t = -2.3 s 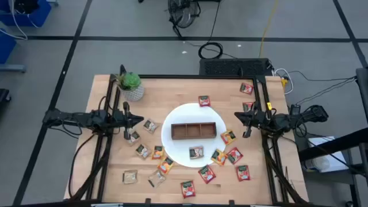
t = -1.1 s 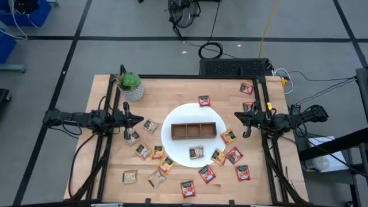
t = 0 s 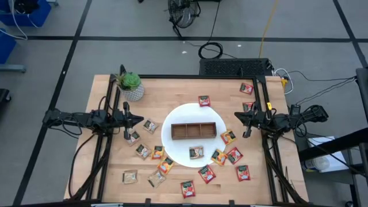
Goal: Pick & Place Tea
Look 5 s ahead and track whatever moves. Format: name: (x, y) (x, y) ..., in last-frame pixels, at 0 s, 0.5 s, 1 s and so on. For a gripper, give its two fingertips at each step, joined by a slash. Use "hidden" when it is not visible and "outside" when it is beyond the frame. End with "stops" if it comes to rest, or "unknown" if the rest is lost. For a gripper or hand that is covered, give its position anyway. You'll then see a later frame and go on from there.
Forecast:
robot's right gripper: (233, 115)/(233, 115) (233, 115)/(233, 115) (233, 115)/(233, 115) (235, 110)/(235, 110) stops

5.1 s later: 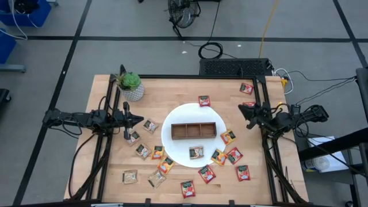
red tea packet: (247, 89) (247, 89) (247, 89) (247, 89) (247, 89) (247, 89) (247, 89) (247, 89) (247, 89) (242, 91) (236, 94)
robot's right gripper: (237, 107)/(237, 107) (234, 100)/(239, 97) (238, 90)/(245, 88) (238, 88)/(246, 86) (239, 85)/(247, 85) (242, 89)/(249, 89) (240, 91)/(247, 91) (235, 92)/(237, 92) (247, 84)/(247, 84) (244, 95)/(244, 95) (225, 93)/(225, 93)

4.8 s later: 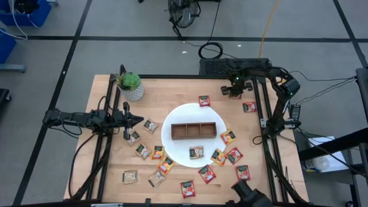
red tea packet: (236, 94) (236, 94) (236, 94) (236, 94) (237, 97) (226, 102) (215, 108) (208, 114) (201, 120) (199, 124) (199, 126)
robot's left gripper: (145, 119)/(145, 120) (145, 119)/(145, 120) (145, 119)/(145, 120) (145, 119)/(145, 120) (145, 119)/(145, 120) (145, 119)/(145, 120) (145, 119)/(145, 120) (145, 119)/(145, 120) (143, 116)/(143, 117) (145, 113)/(145, 115) (165, 112)/(165, 122)
robot's right gripper: (233, 97)/(233, 97) (217, 87)/(218, 86) (228, 98)/(235, 91) (233, 100)/(240, 93) (237, 102)/(240, 100) (228, 100)/(228, 100) (205, 119)/(205, 118) (198, 123)/(198, 122) (196, 123)/(196, 122) (196, 124)/(196, 124) (196, 127)/(196, 126)

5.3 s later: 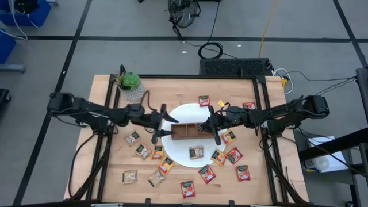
red tea packet: (199, 128) (200, 132) (199, 132) (199, 132) (196, 130) (189, 127) (184, 125) (182, 126) stops
robot's left gripper: (180, 123)/(178, 133) (196, 130)/(193, 138) (202, 129)/(199, 137) (200, 133)/(200, 134) (196, 128)/(196, 128) (187, 125)/(187, 125) (180, 125)/(180, 125) (177, 124)/(177, 124) (179, 127)/(179, 127) stops

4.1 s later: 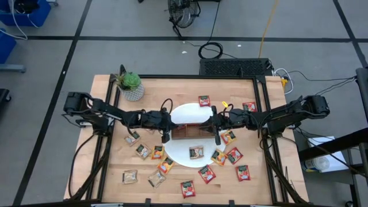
red tea packet: (180, 127) (180, 127) (180, 127) (180, 127) (182, 126) (190, 126) (193, 126) stops
robot's left gripper: (179, 127)/(179, 127) (179, 127)/(179, 127) (179, 126)/(179, 128) (179, 126)/(179, 127) (181, 125)/(181, 125) (189, 128)/(189, 128) (193, 126)/(193, 126) (193, 123)/(193, 124) (193, 117)/(193, 121) (188, 122)/(188, 122) (194, 129)/(194, 129)

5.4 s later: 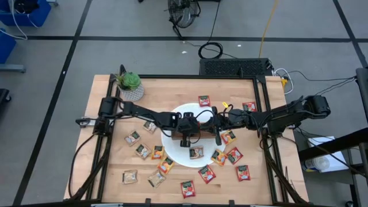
red tea packet: (249, 107) (249, 107) (249, 107) (249, 107) (249, 107) (249, 107) (249, 107) (246, 106) (232, 105) stops
robot's left gripper: (195, 132)/(195, 132) (194, 127)/(194, 127) (196, 128)/(196, 130) (193, 123)/(193, 125) (178, 118)/(178, 121) stops
robot's right gripper: (199, 129)/(199, 127) (199, 129)/(199, 127) (199, 129)/(199, 127) (202, 123)/(202, 121) (234, 108)/(238, 104) (246, 107)/(249, 106) (260, 109)/(260, 109) (246, 110)/(246, 110) (218, 95)/(218, 95) (227, 93)/(231, 88) (240, 105)/(241, 104)

